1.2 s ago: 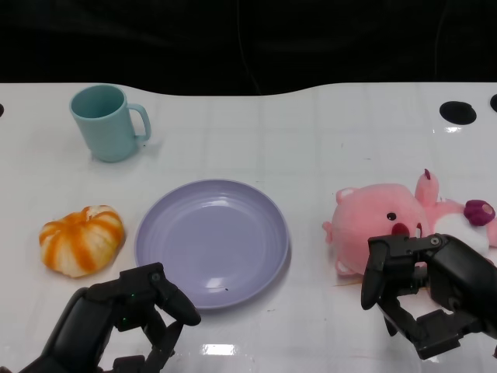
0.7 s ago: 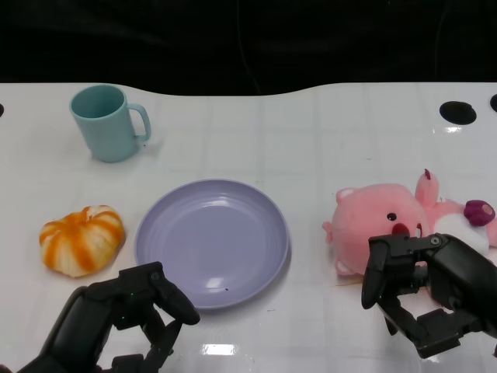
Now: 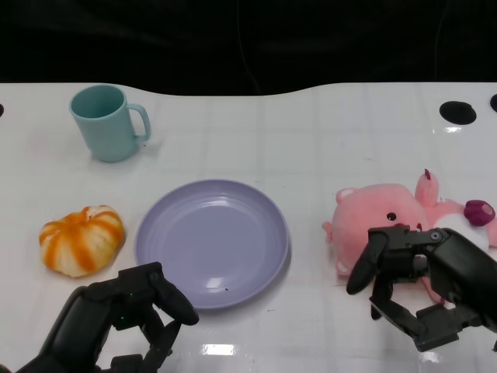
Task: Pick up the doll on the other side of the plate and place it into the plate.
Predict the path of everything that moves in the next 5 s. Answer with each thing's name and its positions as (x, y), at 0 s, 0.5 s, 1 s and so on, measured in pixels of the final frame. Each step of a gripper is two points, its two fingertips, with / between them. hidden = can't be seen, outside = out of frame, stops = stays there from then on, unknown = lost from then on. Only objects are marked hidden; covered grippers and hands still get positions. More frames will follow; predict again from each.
pink plush doll: (415, 232) (415, 232) (415, 232) (415, 232) (415, 230) (409, 223) (401, 217) (394, 213) (368, 205) (318, 198) (267, 191)
left gripper: (175, 324)/(194, 321) (175, 324)/(193, 321) (181, 326)/(200, 323) (185, 327)/(205, 325) (186, 328)/(205, 326) (186, 330)/(205, 330) (186, 331)/(206, 330) (188, 332)/(208, 331) (192, 335)/(213, 334) (197, 337)/(218, 337) (203, 340)/(224, 340)
right gripper: (373, 299)/(350, 291) (364, 282)/(337, 208) (389, 279)/(358, 177) (397, 277)/(362, 174) (396, 262)/(365, 176) (386, 245)/(360, 173) (373, 235)/(352, 172) (365, 233)/(344, 176) (341, 231)/(320, 172) (297, 228)/(271, 166) (253, 224)/(221, 160)

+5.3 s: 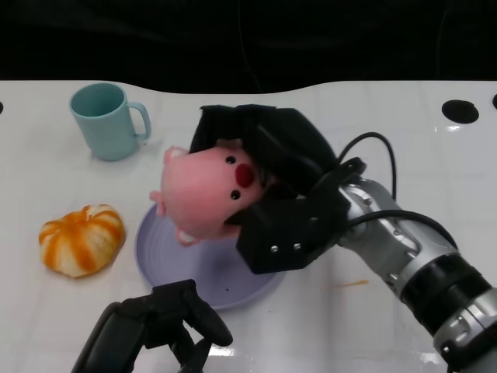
pink plush doll: (237, 186) (226, 193) (216, 200) (210, 204) stops
left gripper: (206, 342)/(228, 342) (207, 343)/(229, 343) (208, 344)/(230, 343) (206, 344)/(228, 342) (202, 341)/(222, 339) (200, 337)/(219, 336) (197, 336)/(216, 334) (191, 336)/(211, 334) (190, 340)/(208, 338) (188, 338)/(206, 337) (186, 336)/(205, 334)
right gripper: (226, 222)/(191, 156) (213, 228)/(173, 157) (201, 233)/(154, 158) (208, 237)/(157, 154) (261, 253)/(212, 162) (325, 282)/(286, 216) (368, 294)/(344, 284) (393, 301)/(375, 309) (399, 304)/(384, 312) (395, 308)/(380, 316) (392, 306)/(378, 315)

